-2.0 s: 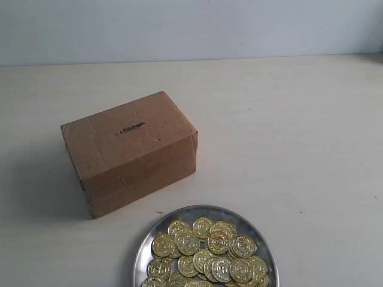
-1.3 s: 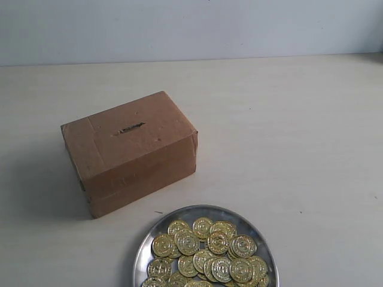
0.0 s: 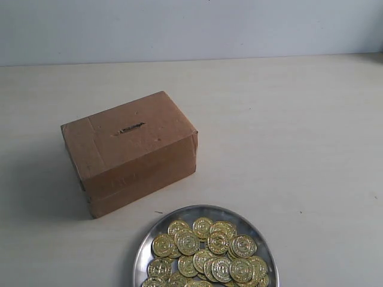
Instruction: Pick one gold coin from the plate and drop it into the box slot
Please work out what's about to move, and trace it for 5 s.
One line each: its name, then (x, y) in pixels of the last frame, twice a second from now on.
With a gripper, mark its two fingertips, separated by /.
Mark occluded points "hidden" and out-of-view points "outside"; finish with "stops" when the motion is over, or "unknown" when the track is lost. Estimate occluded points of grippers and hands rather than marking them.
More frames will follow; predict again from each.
robot's right gripper: outside outside outside (356, 130)/(356, 129) (299, 188)/(299, 187) (228, 235)/(228, 235) (192, 259)/(200, 224) (184, 262)/(195, 228) (179, 260)/(191, 227) (183, 263)/(195, 231) (182, 258)/(193, 231)

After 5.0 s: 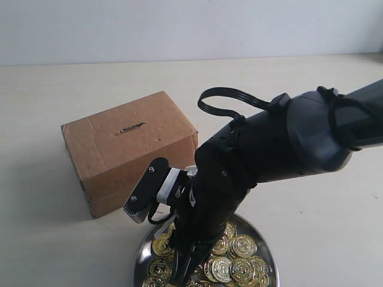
gold coin: hidden hidden hidden hidden hidden hidden hidden (141, 203) (140, 190) (138, 184) (136, 181)
robot's left gripper: outside outside outside outside outside outside outside outside/(5, 171) (63, 185)/(73, 174) (103, 201)/(112, 189) (126, 194)/(138, 184)
robot's right gripper: (182, 258)/(193, 231) (183, 257)/(193, 233) (190, 259)/(199, 234) (181, 266)/(186, 236) outside/(168, 261) outside/(164, 259) outside/(156, 250) (145, 259)/(148, 224) (142, 214)/(147, 180) (137, 208)/(142, 174) (135, 207)/(141, 173)

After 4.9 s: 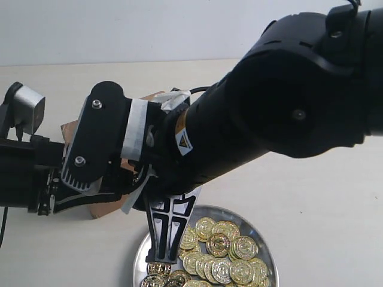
gold coin: (136, 181) (136, 181) hidden hidden hidden (127, 159) (118, 124) (132, 121) (131, 118) (132, 118) hidden
robot's left gripper: (125, 193)/(137, 184) (127, 186)/(140, 176) (138, 190)/(151, 181) (139, 189)/(148, 184) (142, 187)/(143, 187) (130, 132)/(131, 132) (130, 116)/(130, 117) (138, 120)/(138, 120) (137, 119)/(138, 120) (137, 118)/(138, 119) (137, 123)/(141, 131)
robot's right gripper: (135, 207)/(141, 173) (135, 206)/(141, 173) (134, 206)/(141, 173) (134, 206)/(141, 173) (134, 209)/(143, 169) (169, 175)/(170, 174) (229, 236)/(230, 235) (235, 241)/(235, 241) stops

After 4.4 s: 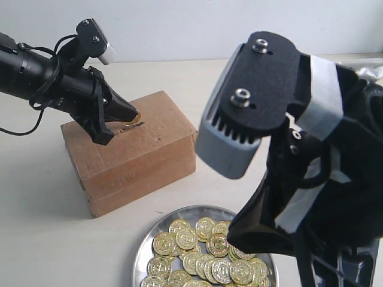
robot's left gripper: (137, 116)/(138, 117) (139, 126)/(139, 127) (130, 95)/(134, 104) (93, 30)/(93, 31) outside outside outside outside outside outside outside
robot's right gripper: (235, 241)/(235, 241) (235, 242)/(235, 242) (224, 221)/(224, 221) (170, 98)/(170, 98) (195, 57)/(195, 57) outside outside outside outside outside outside

